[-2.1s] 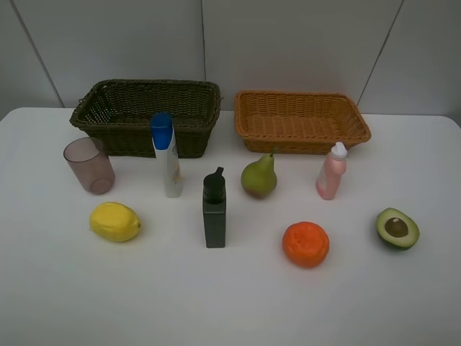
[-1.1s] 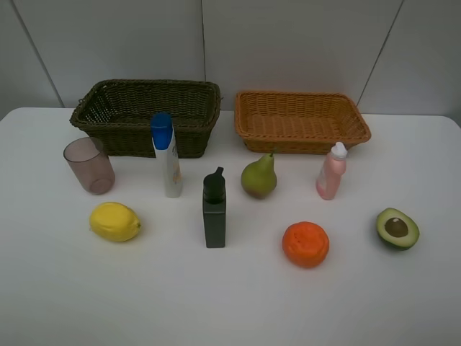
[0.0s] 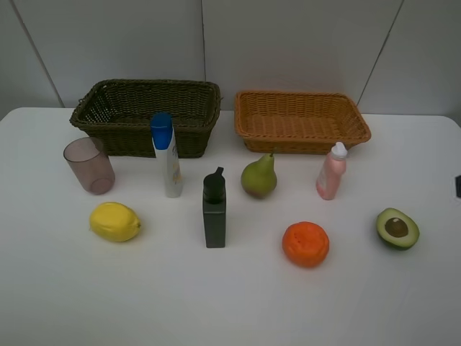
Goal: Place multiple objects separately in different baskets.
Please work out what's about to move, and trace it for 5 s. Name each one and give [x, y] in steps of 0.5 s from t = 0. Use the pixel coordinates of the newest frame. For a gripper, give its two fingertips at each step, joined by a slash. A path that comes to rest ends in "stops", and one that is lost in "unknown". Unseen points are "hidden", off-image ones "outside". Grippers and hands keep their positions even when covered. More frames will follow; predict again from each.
avocado half: [397, 228] [397, 228] [397, 228] [397, 228] [397, 228] [398, 228] [398, 228] [398, 229] [397, 230] [400, 231] [420, 215]
black robot gripper: [457, 197]/[460, 202] [429, 191]/[460, 196] [409, 195]/[458, 198] [390, 204]/[454, 206] [374, 216]/[433, 218] [366, 227]/[423, 232] [363, 235]/[419, 239] [365, 237]/[418, 240] [373, 240]/[416, 240] [375, 241]/[420, 241] [392, 226]/[441, 224]

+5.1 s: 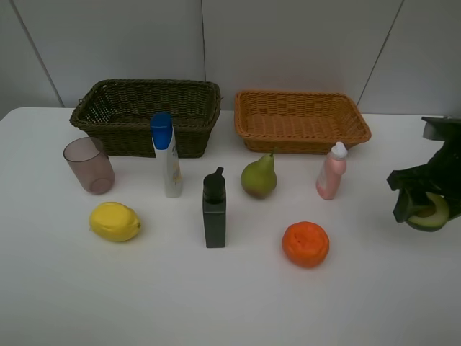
avocado half: [426, 210] [434, 148] [390, 105] [349, 96] [340, 108] [339, 110] [336, 113] [331, 118] [334, 119] stops
black robot gripper: [398, 221]/[448, 218] [406, 163]/[456, 157] [367, 116]/[409, 108] [333, 104]/[363, 101] [324, 117]/[355, 113] [322, 118]/[355, 115] [320, 119]/[356, 114] [315, 118]/[358, 111] [313, 112]/[356, 106] [320, 118]/[365, 113] [325, 135]/[373, 131]

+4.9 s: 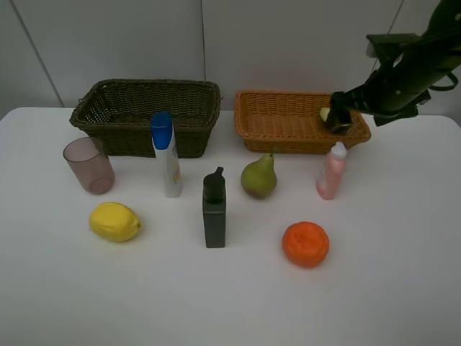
pink bottle with white cap: [331, 172] [331, 172] [331, 172] [331, 172] [331, 172] [330, 172] [328, 171] [330, 164] [333, 157] [311, 122] [287, 84]
black robot gripper: [329, 129]/[377, 125] [310, 152]/[359, 147] [303, 182]/[349, 177] [303, 184]/[348, 178] [306, 183]/[345, 178] [311, 182]/[340, 177] [315, 180]/[337, 176] [318, 174]/[340, 171] [321, 168]/[342, 165] [300, 132]/[322, 129] [277, 93]/[300, 91]

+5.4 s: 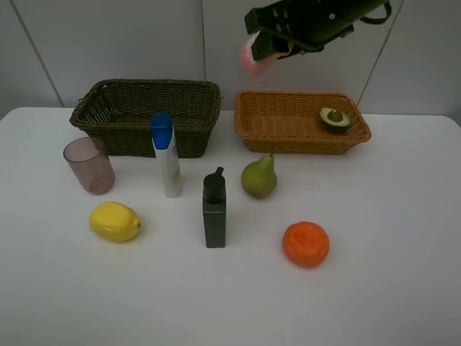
pink bottle with white cap: [266, 51] [209, 47] [180, 70] [182, 92] [188, 103] [192, 110] [196, 116] [198, 120] stops
black robot gripper: [256, 59]/[280, 57] [200, 53]/[224, 51] [171, 76]/[193, 74] [173, 98]/[193, 95] [180, 108]/[199, 106] [178, 109]/[205, 105] [175, 107]/[211, 102] [177, 101]/[219, 94] [184, 88]/[229, 78] [191, 74]/[239, 62] [216, 95]/[266, 83]

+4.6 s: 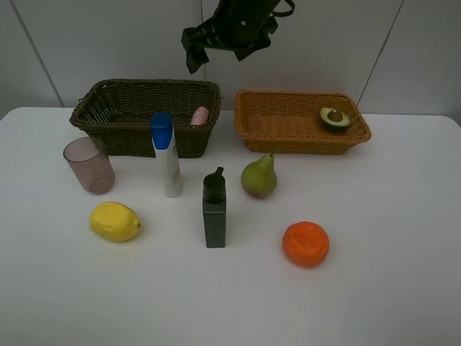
black robot gripper: [192, 73]/[240, 60] [219, 98]/[270, 86] [235, 122]/[287, 111] [233, 142]/[284, 134] [231, 163]/[281, 156] [231, 177]/[281, 171] [235, 178]/[282, 172] [243, 177]/[274, 172] [243, 177]/[274, 172] [243, 177]/[274, 172] [249, 174]/[274, 171]

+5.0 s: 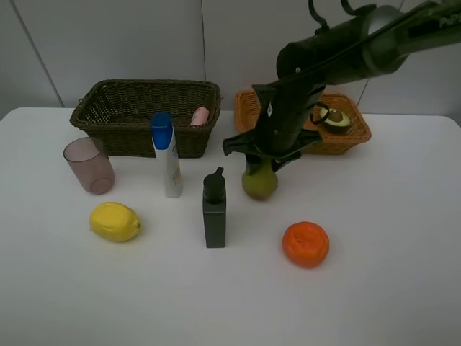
green pear: [260, 178] [261, 179] [264, 166] [267, 151] [271, 135] [288, 109] [303, 92] [303, 99] [304, 106] [307, 112] [308, 112]
black robot gripper: [250, 174]/[274, 171] [252, 174]/[276, 171] [257, 160]/[280, 156] [263, 141]/[284, 137] [268, 123]/[288, 118] [287, 95]/[306, 91] [303, 77]/[321, 74] [303, 86]/[320, 84] [303, 95]/[319, 94] [306, 100]/[322, 98] [306, 100]/[322, 98]

